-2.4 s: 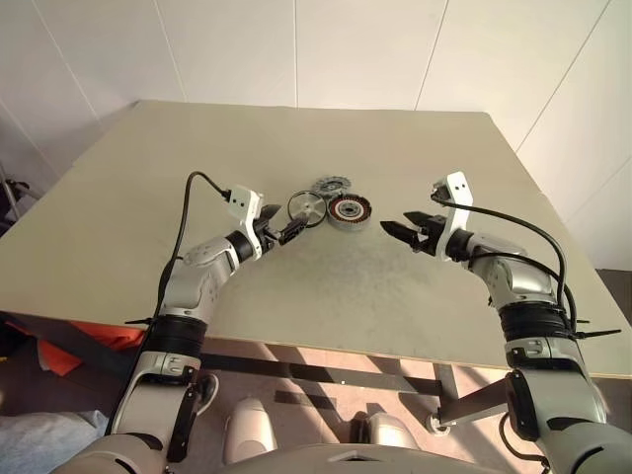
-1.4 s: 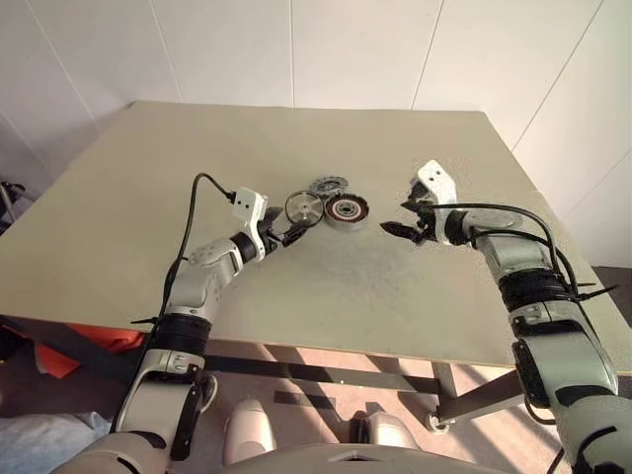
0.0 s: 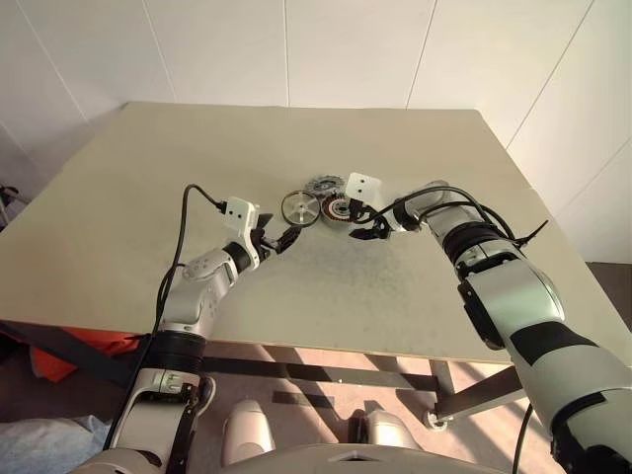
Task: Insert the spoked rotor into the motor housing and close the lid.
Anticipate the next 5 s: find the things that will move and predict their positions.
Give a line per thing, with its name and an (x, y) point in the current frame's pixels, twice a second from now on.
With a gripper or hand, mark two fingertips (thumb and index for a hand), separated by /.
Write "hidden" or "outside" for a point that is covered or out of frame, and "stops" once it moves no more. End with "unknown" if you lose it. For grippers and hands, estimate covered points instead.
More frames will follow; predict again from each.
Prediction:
motor housing with copper coils: (343, 211) (349, 210) (356, 208) (367, 216) (362, 230) (360, 235) (361, 237) (361, 242) stops
round metal lid: (325, 187) hidden hidden (375, 193) (372, 202) (372, 205) (373, 206) (377, 210) stops
right gripper: (349, 234)/(349, 206) (349, 226)/(346, 204) (350, 220)/(345, 202) (362, 230)/(359, 211) (356, 245)/(358, 226) (349, 254)/(356, 233) (360, 246)/(360, 232) (358, 254)/(362, 236) (358, 258)/(363, 238) stops
human hand: outside outside outside outside outside outside outside (626, 198)/(619, 199) (614, 181)/(603, 185) (612, 185)/(598, 189) (630, 195)/(626, 196)

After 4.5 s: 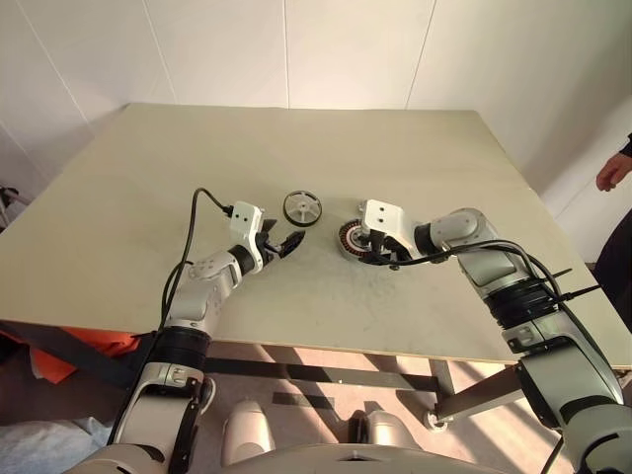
motor housing with copper coils: (361, 242) (359, 243) (349, 249) (348, 254) stops
round metal lid: (377, 210) (375, 211) (363, 217) (363, 221) stops
small metal bearing: hidden hidden (417, 228) (417, 228) (417, 228) hidden (417, 228) (418, 228) (419, 228) (408, 230) (384, 234)
right gripper: (357, 259)/(362, 238) (355, 261)/(360, 240) (346, 270)/(350, 250) (347, 287)/(352, 253) (367, 230)/(384, 206) (394, 223)/(416, 208) (414, 231)/(437, 218) (417, 231)/(433, 222) (416, 229)/(422, 225) (404, 230)/(408, 227) (381, 235)/(385, 231)
human hand: (612, 185)/(598, 189) (630, 195)/(626, 196) outside outside outside outside outside outside outside outside outside

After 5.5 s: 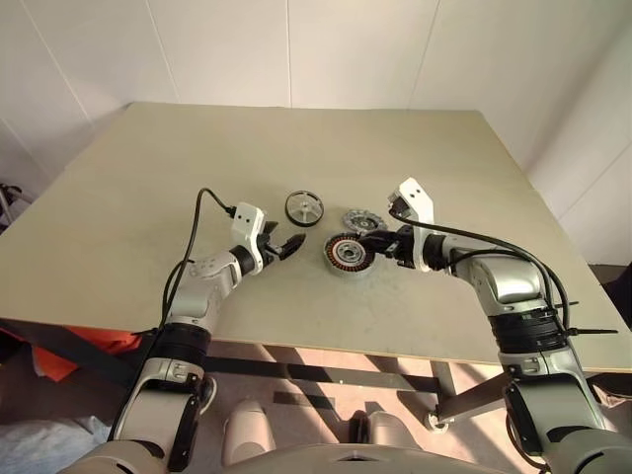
spoked rotor: (303, 208) (303, 208) (303, 208) (303, 208) (303, 208) (304, 209) (305, 209) (306, 209) (312, 206) (311, 207) (321, 204)
small metal bearing: (360, 239) (352, 247) (348, 252) (348, 253) (349, 254) (350, 254) (350, 254) (351, 254) stops
left gripper: (278, 221)/(306, 234) (278, 221)/(306, 234) (278, 221)/(305, 234) (278, 223)/(305, 235) (278, 224)/(304, 236) (270, 221)/(297, 227) (258, 215)/(285, 213) (289, 206)/(305, 204) (300, 200)/(305, 202) (295, 188)/(298, 191) (296, 194)/(299, 196)
right gripper: (357, 240)/(361, 236) (349, 248)/(353, 244) (345, 252)/(349, 248) (347, 248)/(351, 244) (350, 244)/(354, 240) (352, 237)/(356, 233) (354, 226)/(358, 222) (356, 223)/(360, 219) (360, 218)/(364, 214) (412, 206)/(416, 203) (425, 205)/(429, 202)

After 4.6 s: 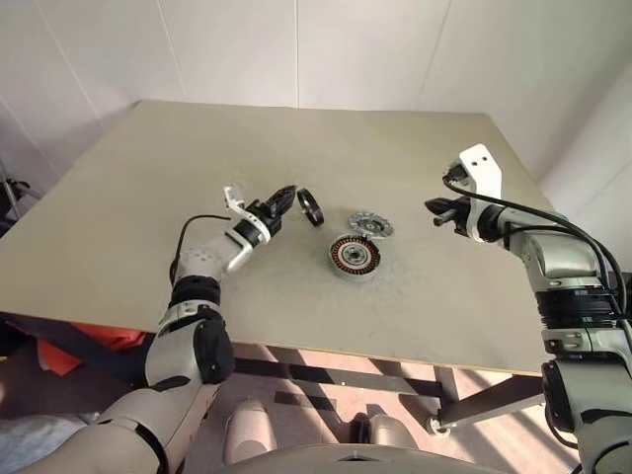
spoked rotor: (310, 207) (324, 203) (337, 202) (337, 202) (337, 202) (337, 202) (337, 202) (337, 202) (337, 202) (335, 203) (326, 208)
left gripper: (293, 186)/(296, 188) (297, 196)/(300, 198) (299, 202)/(302, 204) (297, 201)/(300, 203) (320, 190)/(325, 195) (315, 191)/(320, 196) (310, 186)/(316, 193) (295, 185)/(299, 195) (278, 193)/(280, 197) (292, 196)/(294, 199) (292, 196)/(295, 200)
right gripper: (425, 203)/(429, 200) (425, 205)/(429, 202) (408, 207)/(412, 204) (397, 203)/(401, 200) (357, 197)/(361, 193) (364, 195)/(368, 192) (370, 193)/(374, 190) (377, 194)/(381, 191) (396, 191)/(400, 188) (408, 196)/(412, 193) (408, 195)/(412, 192)
human hand: outside outside outside outside outside outside outside outside (532, 170)/(527, 182) (384, 169)/(375, 186) (338, 177)/(333, 193)

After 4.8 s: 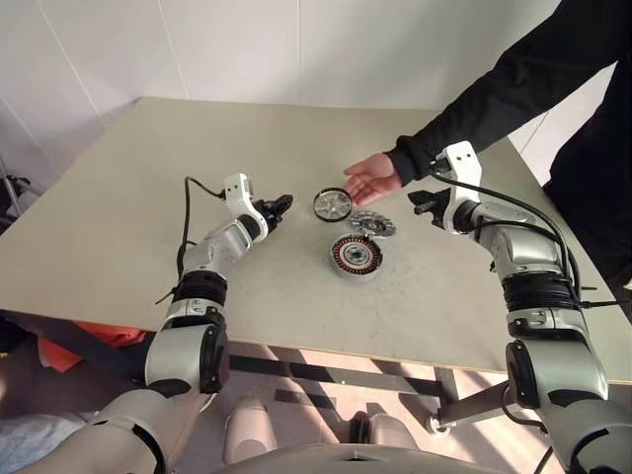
spoked rotor: (333, 204) (315, 214) (316, 214) (316, 214) (316, 214) (314, 213) (306, 163) (328, 179) (324, 170) (328, 174) (328, 174)
left gripper: (290, 195)/(293, 199) (294, 198)/(297, 202) (304, 201)/(315, 208) (309, 202)/(326, 212) (312, 203)/(323, 210) (313, 203)/(318, 206) (301, 155)/(305, 159) (319, 178)/(323, 181) (313, 170)/(317, 173) (318, 174)/(322, 177) (318, 175)/(322, 178)
right gripper: (408, 195)/(412, 192) (408, 195)/(412, 192) (407, 196)/(411, 194) (407, 199)/(411, 197) (407, 201)/(411, 199) (408, 201)/(412, 199) (421, 205)/(425, 203) (386, 184)/(390, 182) (369, 171)/(384, 166) (336, 156)/(350, 152) (340, 169)/(355, 168)
human hand: (345, 172)/(343, 191) (329, 186)/(319, 198) (513, 215)/(513, 231) (624, 233)/(629, 251) outside outside outside outside outside outside outside

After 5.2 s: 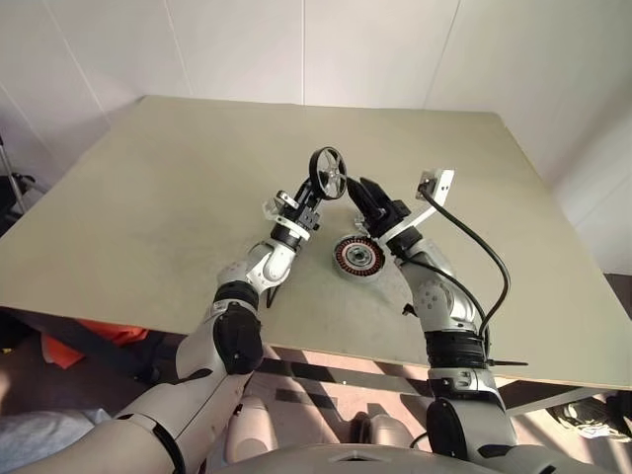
spoked rotor: (328, 174) (328, 173) (331, 174) (330, 174) (329, 174) (330, 175) (355, 165) (356, 211) (354, 240) (357, 251) (354, 253)
left gripper: (318, 175)/(322, 178) (318, 174)/(322, 177) (320, 175)/(324, 178) (320, 175)/(324, 178) (319, 175)/(323, 178) (317, 169)/(332, 183) (325, 170)/(335, 188) (309, 188)/(313, 196) (304, 202)/(306, 205) (308, 216)/(310, 219) (310, 222)/(312, 225)
right gripper: (346, 177)/(360, 177) (337, 170)/(353, 170) (325, 170)/(339, 167) (333, 170)/(337, 168) (332, 170)/(337, 168) (333, 171)/(338, 169) (357, 161)/(362, 159) (356, 208)/(360, 204) (352, 238)/(356, 234) (355, 250)/(362, 244) (354, 254)/(366, 243)

